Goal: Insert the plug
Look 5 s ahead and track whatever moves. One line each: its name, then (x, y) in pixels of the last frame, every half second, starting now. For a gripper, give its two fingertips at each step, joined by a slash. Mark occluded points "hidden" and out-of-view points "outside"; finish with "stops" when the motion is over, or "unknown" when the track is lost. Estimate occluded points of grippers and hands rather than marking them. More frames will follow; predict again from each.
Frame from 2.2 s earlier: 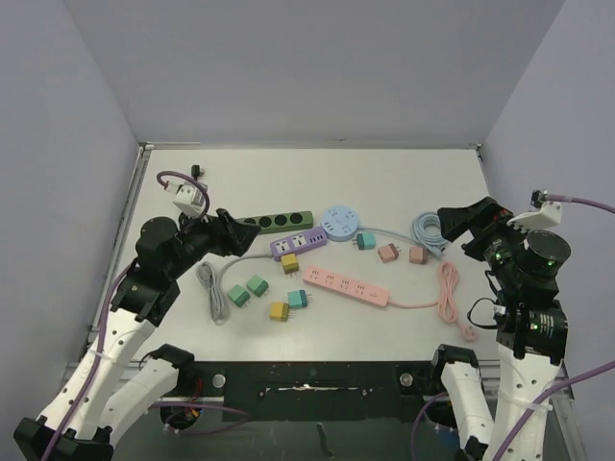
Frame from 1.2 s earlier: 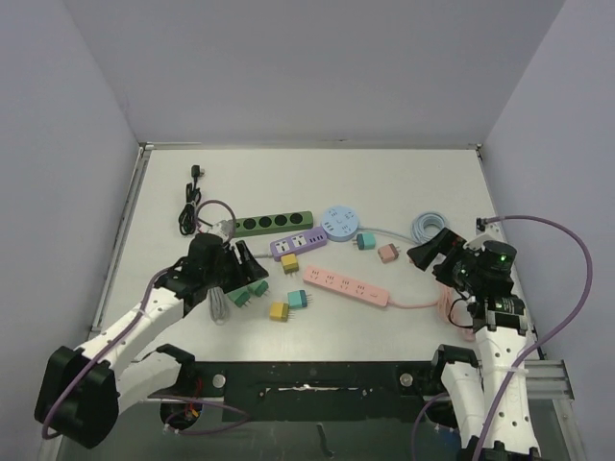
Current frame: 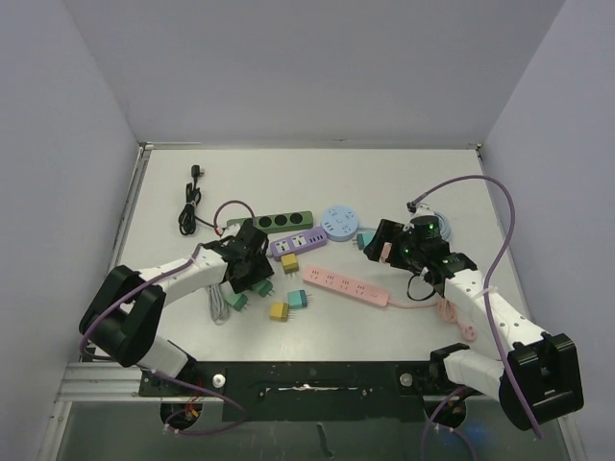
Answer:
green plug adapter: (262, 286) (266, 285) (270, 284) (278, 268) hidden (324, 230) (323, 232) (354, 207) (358, 201) (357, 197) (346, 201)
robot's left gripper: (253, 286)/(269, 278) (257, 284)/(272, 276) (265, 284)/(275, 279) (297, 225)/(308, 225) (322, 220)/(330, 227) (327, 222)/(332, 233) (327, 225)/(332, 237) (320, 218)/(329, 232) (252, 217)/(273, 215) (234, 235)/(252, 228) (240, 241)/(257, 234)
robot's right gripper: (365, 251)/(392, 258) (365, 249)/(392, 256) (364, 251)/(391, 258) (357, 223)/(383, 228) (343, 210)/(368, 214) (329, 220)/(348, 221) (318, 228)/(335, 228) (320, 227)/(325, 226) (360, 189)/(366, 188) (356, 198)/(359, 195) (336, 200)/(341, 197)

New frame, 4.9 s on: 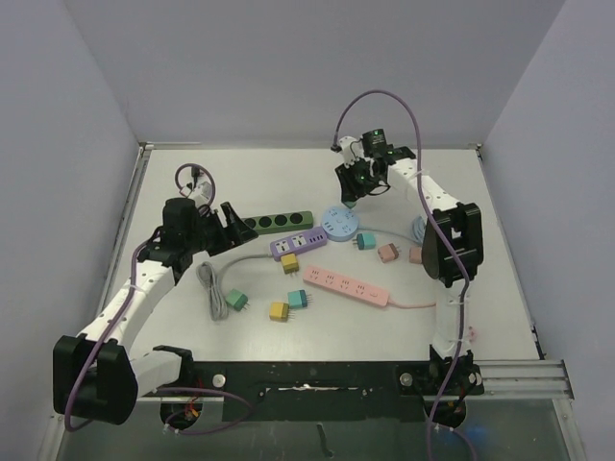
robot's left gripper: (239, 241)/(256, 234) (239, 241)/(256, 235) (241, 243)/(258, 237) (242, 243)/(258, 237) (242, 246)/(258, 240) (242, 246)/(258, 240) (242, 246)/(258, 240) (242, 247)/(258, 241) (242, 247)/(258, 241) (241, 251)/(257, 244) (240, 255)/(257, 248)
robot's right gripper: (344, 198)/(348, 195) (333, 200)/(335, 196) (336, 205)/(336, 200) (345, 205)/(350, 202) (338, 205)/(344, 203) (347, 207)/(353, 205) (343, 208)/(349, 206) (345, 211)/(351, 209) (346, 211)/(352, 209) (347, 210)/(353, 209) (352, 216)/(365, 214)

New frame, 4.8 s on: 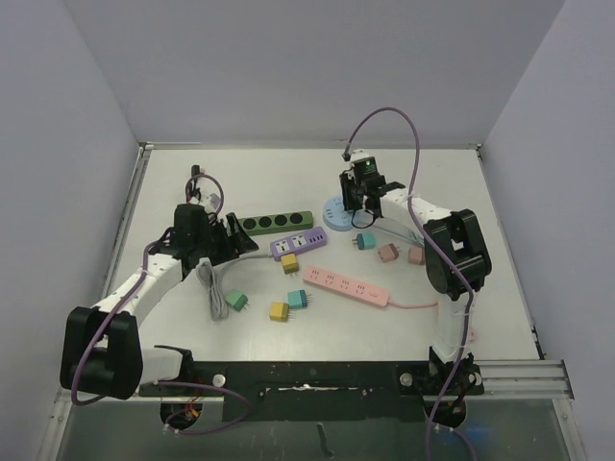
teal plug adapter: (365, 241) (367, 243) (369, 245) (371, 246) hidden hidden (311, 240) (310, 242) (325, 254) stops
round blue power socket: (340, 213) (352, 215) (357, 215) (357, 215) (357, 215) (357, 215) (357, 215) (357, 215) (357, 215) hidden (357, 215)
robot's left gripper: (241, 254)/(257, 247) (241, 251)/(258, 244) (251, 252)/(268, 247) (253, 252)/(270, 247) (254, 250)/(271, 245) (285, 244)/(298, 238) (302, 246)/(309, 239) (306, 246)/(308, 244) (299, 247)/(307, 244) (288, 257)/(298, 252) (284, 259)/(297, 254)
robot's right gripper: (347, 207)/(353, 206) (363, 211)/(386, 211) (356, 239)/(378, 237) (360, 247)/(375, 245) (354, 246)/(366, 242) (313, 249)/(323, 239) (306, 249)/(315, 239) (307, 249)/(319, 237) (322, 248)/(341, 241) (324, 248)/(346, 244) (320, 249)/(340, 247)

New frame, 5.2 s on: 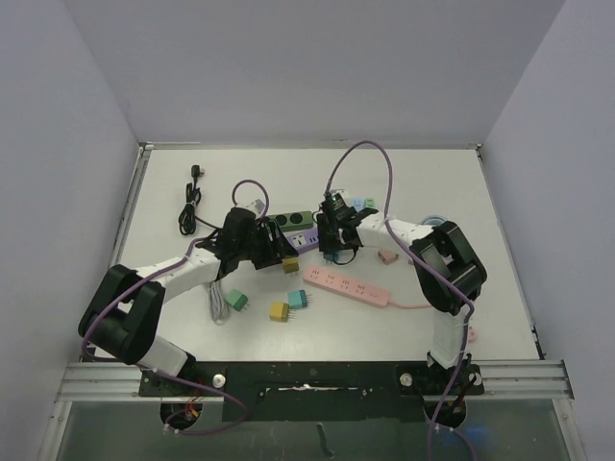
teal plug adapter: (331, 255) (330, 244) (329, 242) (331, 243) (333, 255) hidden (369, 244) (368, 244) (364, 248) hidden (304, 256)
pink plug adapter: (387, 255) hidden hidden hidden hidden (387, 255) (386, 249) (386, 245) (385, 245) hidden (384, 243)
robot's left gripper: (284, 260)/(297, 254) (295, 260)/(308, 255) (309, 248)/(321, 244) (314, 240)/(324, 237) (322, 244)/(328, 243) (308, 249)/(316, 247) (301, 255)/(312, 253) (288, 251)/(306, 246) (279, 244)/(298, 240) (285, 252)/(299, 247) (291, 265)/(302, 257)
robot's right gripper: (324, 248)/(337, 247) (326, 230)/(338, 233) (324, 225)/(335, 230) (326, 228)/(337, 234) (324, 230)/(337, 235) (350, 238)/(368, 244) (358, 243)/(381, 243) (360, 238)/(373, 236) (354, 247)/(367, 245) (326, 257)/(335, 249) (300, 265)/(305, 254)

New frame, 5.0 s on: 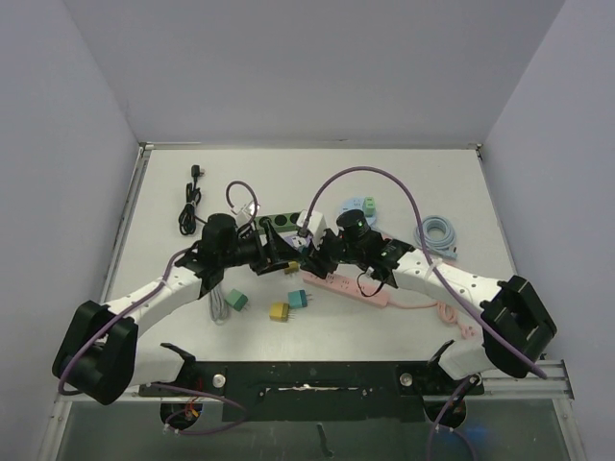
teal plug adapter: (304, 255) (302, 259) (298, 247) (298, 240) (297, 234) (308, 235) (331, 257) (329, 261) (325, 263) (320, 266) (318, 268)
robot's left gripper: (291, 264)/(302, 256) (300, 267)/(302, 264) (293, 253)/(295, 252) (293, 243)/(293, 241) (293, 240)/(292, 238) (279, 249)/(285, 241) (226, 246)/(245, 241) (197, 240)/(218, 232) (176, 233)/(199, 223) stops
robot's right gripper: (301, 265)/(305, 253) (299, 271)/(303, 259) (310, 248)/(328, 235) (298, 226)/(305, 232) (291, 229)/(293, 232) (304, 233)/(308, 232) (329, 254)/(334, 250) (322, 264)/(325, 258) (316, 268)/(318, 262) (313, 268)/(314, 262) (311, 269)/(313, 263)

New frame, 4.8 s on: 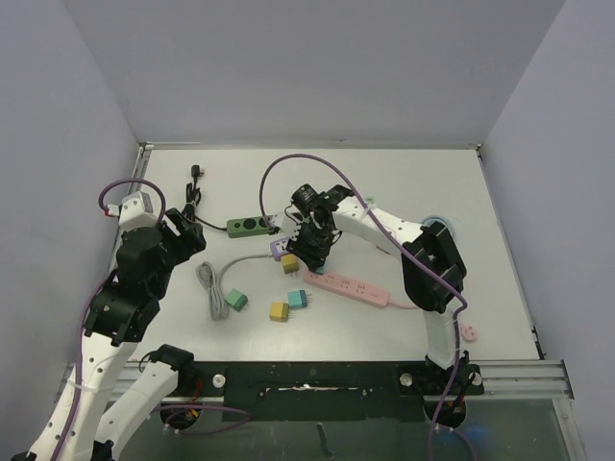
robot's left gripper: (176, 235)/(199, 225) (176, 235)/(199, 225) (178, 235)/(201, 225) (186, 232)/(209, 224) (193, 233)/(216, 226) (193, 232)/(215, 224) (196, 230)/(219, 223) (230, 225)/(250, 223) (242, 227)/(260, 224) (243, 232)/(262, 229) (250, 240)/(268, 236)
robot's right gripper: (311, 269)/(313, 263) (311, 272)/(313, 265) (309, 274)/(315, 262) (307, 256)/(320, 237) (315, 269)/(319, 262) (314, 270)/(318, 264) (318, 240)/(339, 228) (391, 248)/(416, 255) (382, 240)/(406, 245) (370, 243)/(392, 244) (367, 243)/(381, 243)

